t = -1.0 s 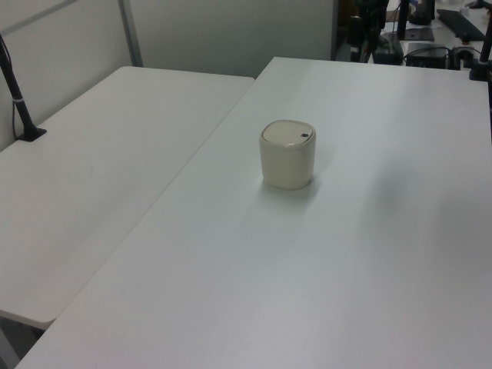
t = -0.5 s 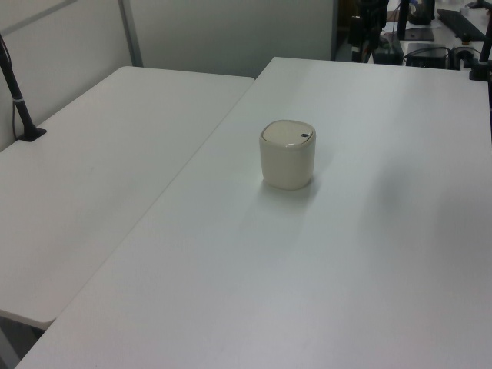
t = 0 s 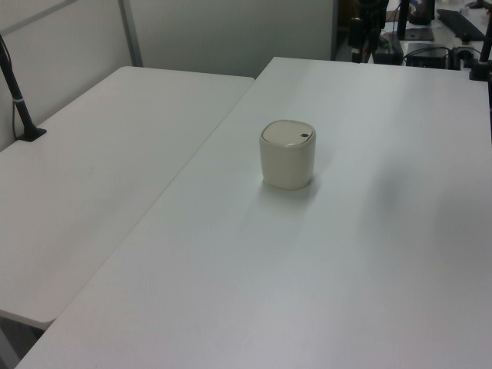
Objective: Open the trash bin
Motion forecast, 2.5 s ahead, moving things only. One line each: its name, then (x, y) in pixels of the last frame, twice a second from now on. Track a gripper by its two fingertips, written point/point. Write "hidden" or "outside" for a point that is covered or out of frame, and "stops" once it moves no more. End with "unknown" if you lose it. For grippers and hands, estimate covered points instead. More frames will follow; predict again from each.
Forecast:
gripper: (372, 51)/(357, 63) (344, 73)/(338, 79) (307, 115)/(307, 115) (294, 134)/(293, 134) (293, 129)/(292, 129) (341, 84)/(337, 89)

